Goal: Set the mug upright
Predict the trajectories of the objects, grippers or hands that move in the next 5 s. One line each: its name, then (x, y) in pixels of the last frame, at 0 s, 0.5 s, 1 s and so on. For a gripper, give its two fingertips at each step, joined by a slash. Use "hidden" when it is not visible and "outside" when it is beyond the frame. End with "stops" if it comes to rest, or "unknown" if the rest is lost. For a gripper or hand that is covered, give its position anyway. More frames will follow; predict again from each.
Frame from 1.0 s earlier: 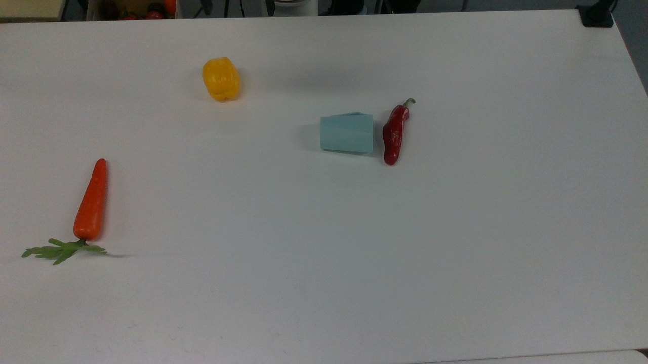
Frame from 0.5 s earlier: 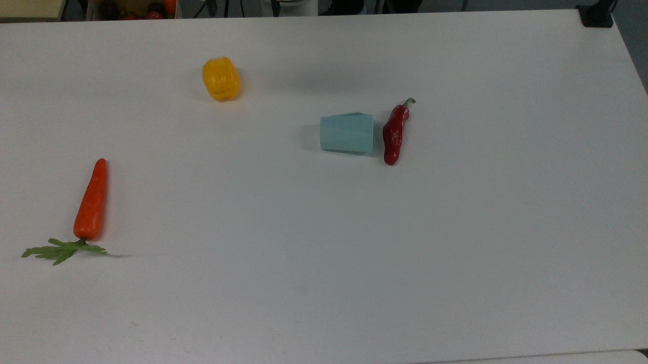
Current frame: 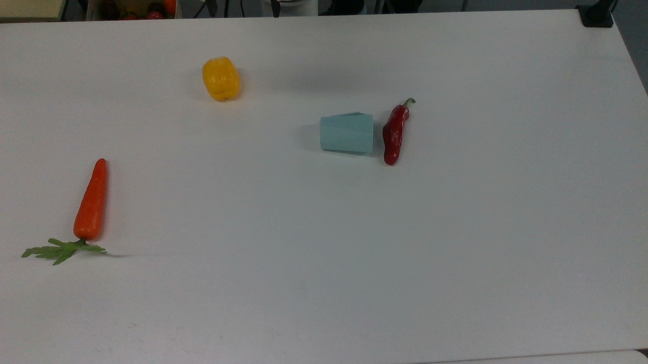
light blue hexagonal mug: (347, 133) (347, 133) (347, 133) (347, 133) (347, 133) (346, 133) (336, 131) (318, 128) (309, 126) (318, 117) (316, 114)
gripper: (218, 13)/(275, 13) (219, 15)/(276, 16) (266, 33)/(321, 43) (318, 74)/(364, 86) (344, 110)/(383, 124) (343, 122)/(380, 135) (320, 111)/(354, 126) (310, 113)/(334, 124) (305, 115)/(314, 119) (303, 107)/(307, 108) (293, 113)/(297, 113)

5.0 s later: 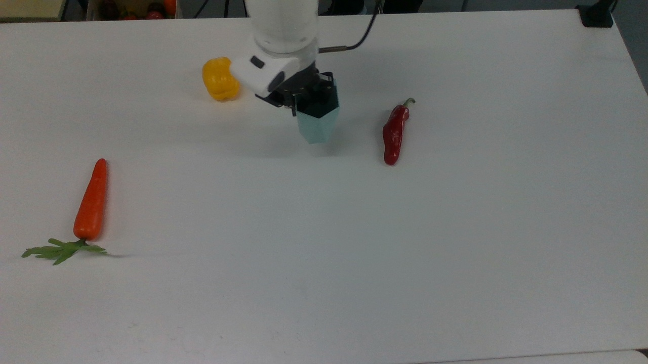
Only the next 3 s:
light blue hexagonal mug: (318, 112) (271, 140) (255, 151) stops
gripper: (295, 112)/(299, 112) (248, 146)/(252, 145) (235, 156)/(238, 155) (222, 161)/(251, 150) (205, 80)/(261, 73) outside outside

